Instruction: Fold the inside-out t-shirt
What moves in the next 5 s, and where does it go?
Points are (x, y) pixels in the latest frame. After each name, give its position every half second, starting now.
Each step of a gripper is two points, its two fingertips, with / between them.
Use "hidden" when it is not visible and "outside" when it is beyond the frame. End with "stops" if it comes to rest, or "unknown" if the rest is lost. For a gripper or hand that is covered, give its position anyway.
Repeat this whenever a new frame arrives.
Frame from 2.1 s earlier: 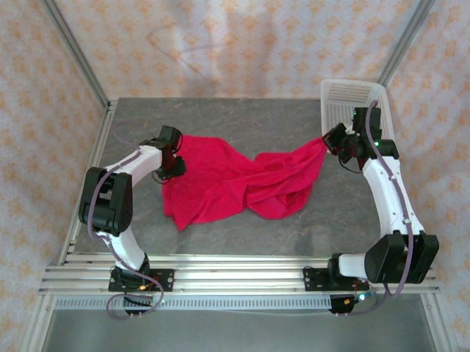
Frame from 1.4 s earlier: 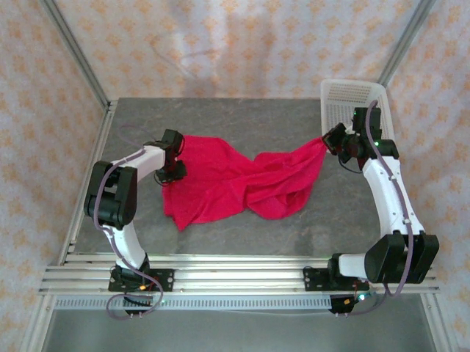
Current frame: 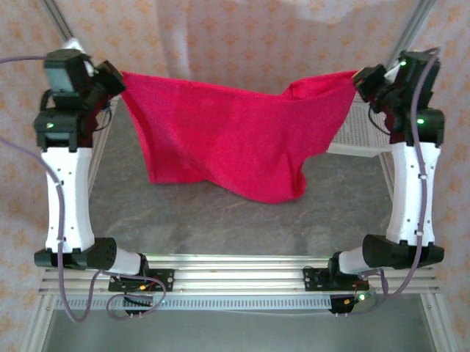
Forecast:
red t-shirt: (235, 133) (233, 144) (230, 155) (230, 159) (231, 162) (232, 157) (233, 151) (235, 145) (234, 148) (234, 150) (232, 152)
robot's left gripper: (113, 72)/(114, 72) (55, 63)/(56, 62) (109, 61)/(109, 61) (135, 81)/(150, 71) (167, 157)/(181, 148) (164, 173)/(177, 163) (125, 160)/(137, 148) (145, 166)/(159, 156) (144, 196)/(159, 184) (146, 193)/(146, 193) (138, 173)/(139, 173)
robot's right gripper: (357, 76)/(358, 77) (404, 59)/(404, 59) (364, 49)/(364, 49) (302, 70)/(311, 80) (277, 138)/(288, 145) (283, 157)/(293, 164) (296, 145)/(305, 151) (286, 149)/(299, 157) (289, 187)/(302, 196) (294, 188)/(295, 188) (303, 172)/(304, 172)

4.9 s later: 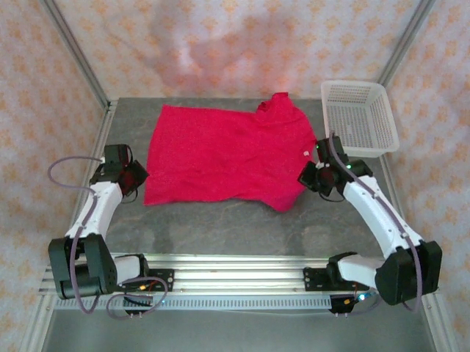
red t-shirt: (234, 153) (228, 150) (228, 150) (228, 150) (234, 154) (246, 169) (247, 169) (245, 165) stops
robot's left gripper: (139, 177)/(140, 177) (149, 178)/(152, 176) (145, 199)/(156, 189) (150, 204)/(159, 194) (146, 198)/(156, 189) (142, 198)/(151, 189) (164, 185)/(175, 178) (161, 173)/(171, 165) (150, 160)/(160, 152) (177, 179)/(189, 173) (174, 182)/(185, 175)
robot's right gripper: (304, 182)/(304, 182) (281, 138)/(291, 145) (289, 180)/(301, 189) (288, 177)/(292, 180) (302, 185)/(303, 186) (303, 220)/(313, 231) (296, 198)/(308, 210) (291, 171)/(301, 182) (288, 158)/(300, 168) (307, 185)/(321, 194) (311, 216)/(325, 227)

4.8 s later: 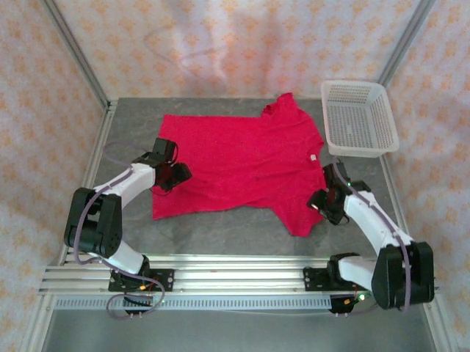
red t-shirt: (245, 163) (245, 163) (243, 161) (243, 160) (242, 158) (242, 160) (244, 166) (242, 161) (239, 154) stops
robot's left gripper: (175, 183)/(187, 176) (165, 183)/(176, 175) (166, 184)/(176, 177) (167, 184)/(177, 177) (170, 183)/(180, 176) (165, 175)/(174, 168) (162, 174)/(171, 167) (168, 163)/(178, 155) (159, 144)/(168, 136) (149, 152)/(158, 145) (145, 206)/(155, 198)
robot's right gripper: (313, 206)/(327, 216) (315, 220)/(315, 220) (306, 191)/(307, 192) (300, 175)/(308, 180) (299, 186)/(303, 188) (310, 213)/(316, 219) (297, 197)/(307, 207) (287, 158)/(296, 167) (284, 136)/(293, 144) (292, 139)/(304, 148) (307, 193)/(320, 203)

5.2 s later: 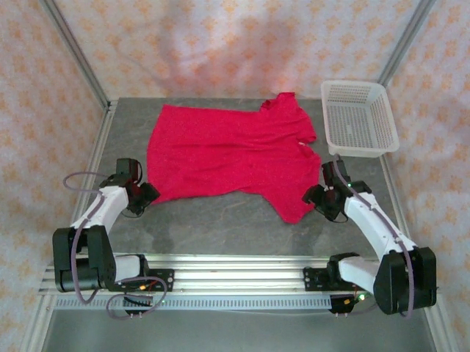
red t-shirt: (238, 153) (238, 153) (237, 154) (237, 158) (238, 163) (238, 170) (238, 176) stops
robot's left gripper: (144, 206)/(155, 197) (149, 200)/(153, 197) (146, 193)/(146, 193) (137, 190)/(137, 190) (136, 196)/(137, 195) (123, 174)/(124, 173) (137, 176)/(138, 175) (148, 177)/(149, 177) (151, 178)/(151, 178) stops
robot's right gripper: (308, 200)/(322, 211) (308, 208)/(322, 219) (299, 207)/(311, 217) (311, 208)/(311, 209) (315, 217)/(315, 217) (329, 187)/(330, 187) (317, 172)/(318, 173) (290, 159)/(300, 166) (291, 179)/(302, 187) (293, 172)/(294, 173) (291, 168)/(304, 174)

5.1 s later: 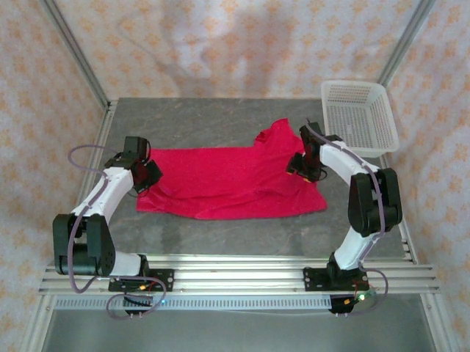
robot's right gripper: (291, 172)/(304, 178) (291, 175)/(306, 180) (292, 175)/(302, 179) (290, 171)/(291, 171) (277, 154)/(278, 155) (276, 152)/(282, 157) (281, 162)/(289, 166) (253, 154)/(258, 159) (274, 151)/(277, 151) (274, 161)/(280, 161) (275, 158)/(278, 158)

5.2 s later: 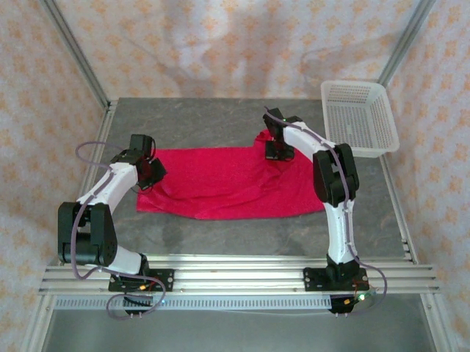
red t-shirt: (238, 179) (236, 169) (224, 119) (224, 142) (227, 179) (235, 186) (239, 189) stops
robot's left gripper: (157, 177)/(158, 177) (142, 142)/(143, 142) (83, 88)/(83, 87) (27, 84)/(28, 83) (115, 91)/(115, 90) (138, 120)/(151, 110) (181, 149)/(191, 143) (183, 153)/(191, 148) (184, 155)/(190, 151) stops
robot's right gripper: (277, 159)/(277, 159) (300, 117)/(300, 117) (363, 65)/(364, 65) (452, 79)/(453, 80) (342, 63)/(343, 63) (297, 88)/(312, 94) (287, 138)/(298, 142) (279, 126)/(289, 130) (281, 129)/(281, 129) (282, 103)/(282, 103) (277, 90)/(288, 99)

